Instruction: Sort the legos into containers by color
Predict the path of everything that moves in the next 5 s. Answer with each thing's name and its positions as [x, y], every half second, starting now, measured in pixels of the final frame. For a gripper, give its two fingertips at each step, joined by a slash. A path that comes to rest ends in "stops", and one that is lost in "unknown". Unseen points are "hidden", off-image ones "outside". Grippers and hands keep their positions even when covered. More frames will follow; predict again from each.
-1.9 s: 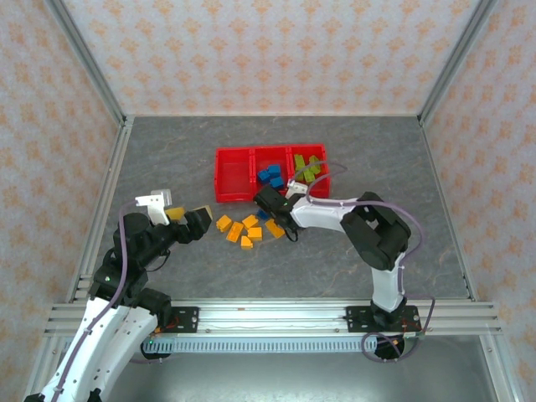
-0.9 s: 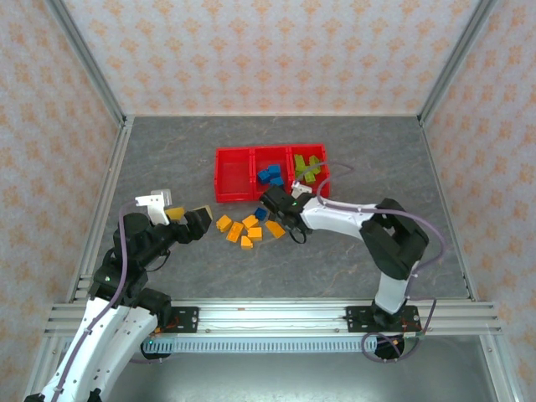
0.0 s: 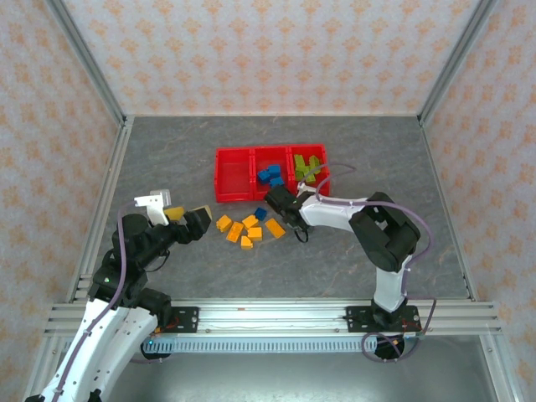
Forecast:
long orange lego brick: [275, 228] [275, 228] [275, 228] [275, 228] [275, 228] [275, 228] hidden hidden [261, 190] hidden [236, 183]
robot's right gripper: [295, 216]/[308, 220] [299, 209]/[306, 211] [273, 155]/[280, 156] [266, 165]/[286, 165] [270, 188]/[293, 184] [274, 225]/[296, 216] [272, 232]/[290, 224] [277, 228]/[281, 226] [253, 182]/[258, 181] [234, 164]/[238, 164] [226, 168]/[243, 167]

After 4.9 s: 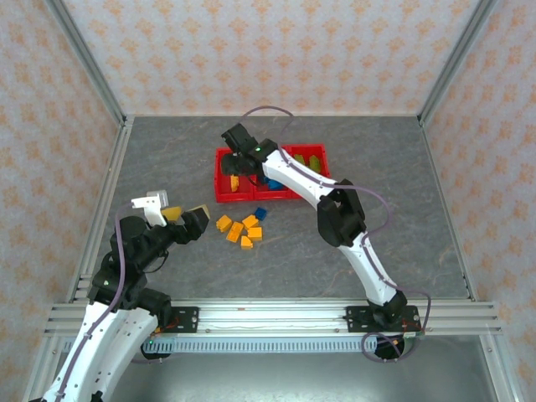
blue lego brick: [260, 214] [260, 214] [260, 214] hidden hidden hidden hidden hidden hidden hidden [274, 163]
robot's left gripper: [180, 208]/[205, 207] [181, 208]/[205, 207] [181, 208]/[206, 207] [181, 208]/[206, 207] [181, 208]/[206, 207] [181, 208]/[206, 207] [181, 208]/[206, 207] [181, 208]/[206, 207] [182, 208]/[206, 207] [183, 211]/[209, 206] [198, 228]/[227, 223]
robot's right gripper: [227, 168]/[241, 167] [242, 174]/[261, 176] [256, 198]/[278, 202] [256, 204]/[279, 210] [261, 211]/[280, 215] [270, 213]/[281, 214] [266, 204]/[274, 204] [263, 151]/[271, 151] [255, 157]/[283, 156] [305, 163]/[338, 165] [327, 186]/[358, 189]

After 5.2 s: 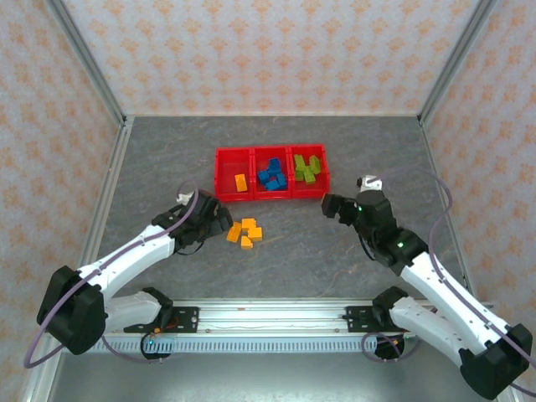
small orange lego brick: hidden [224, 224] hidden hidden hidden hidden hidden hidden hidden [226, 178] [226, 178]
robot's left gripper: [196, 230]/[224, 219] [202, 226]/[225, 206] [208, 225]/[231, 208] [212, 232]/[229, 220] [213, 231]/[223, 225] [205, 217]/[216, 211] [227, 179]/[238, 176] [222, 168]/[242, 166] [212, 181]/[242, 179] [211, 230]/[239, 229] [220, 233]/[242, 233]

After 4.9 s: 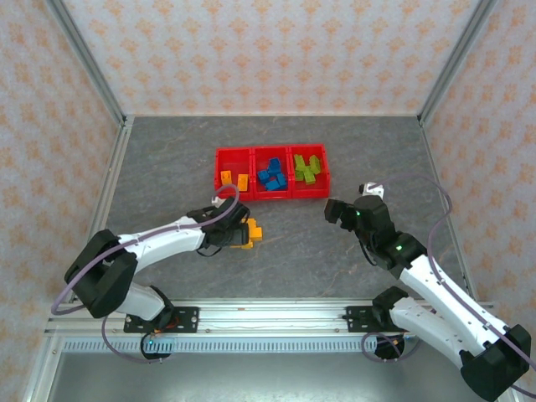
long orange lego brick: [235, 238] [235, 238] [230, 239] [232, 218] hidden hidden [238, 168] stops
robot's left gripper: [219, 234]/[241, 234] [222, 234]/[241, 233] [221, 234]/[235, 233] [224, 218]/[232, 217] [225, 171]/[233, 169] [225, 163]/[241, 161] [215, 159]/[245, 155] [213, 220]/[242, 218] [229, 229]/[256, 226] [238, 233]/[261, 231] [246, 231]/[269, 229]

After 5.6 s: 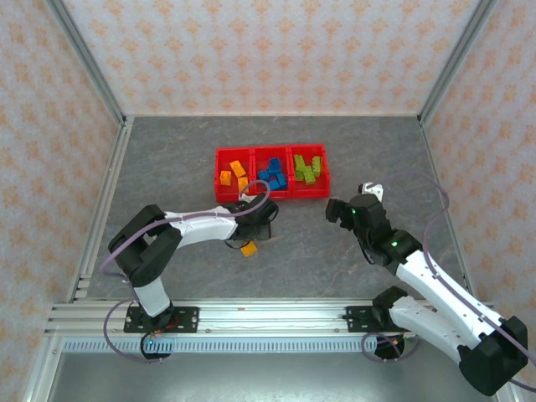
robot's left gripper: [249, 231]/[264, 230] [249, 222]/[261, 221] [232, 166]/[244, 163] [223, 162]/[235, 160] [228, 158]/[248, 155] [211, 166]/[240, 161] [223, 223]/[251, 221] [236, 218]/[263, 218] [243, 217]/[260, 218] [241, 203]/[253, 203] [223, 160]/[235, 158]

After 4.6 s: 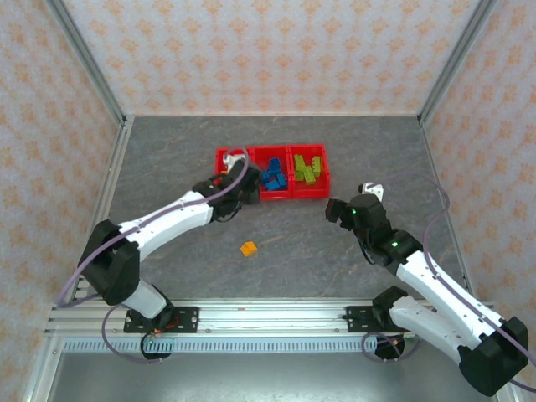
robot's left gripper: [240, 188]/[252, 187] [226, 165]/[237, 164] [227, 172]/[240, 171] [216, 171]/[245, 168] [222, 218]/[252, 217] [235, 235]/[263, 243] [242, 239]/[262, 251] [251, 244]/[261, 251] [241, 236]/[250, 239] [213, 163]/[223, 161] [223, 153]/[232, 151]

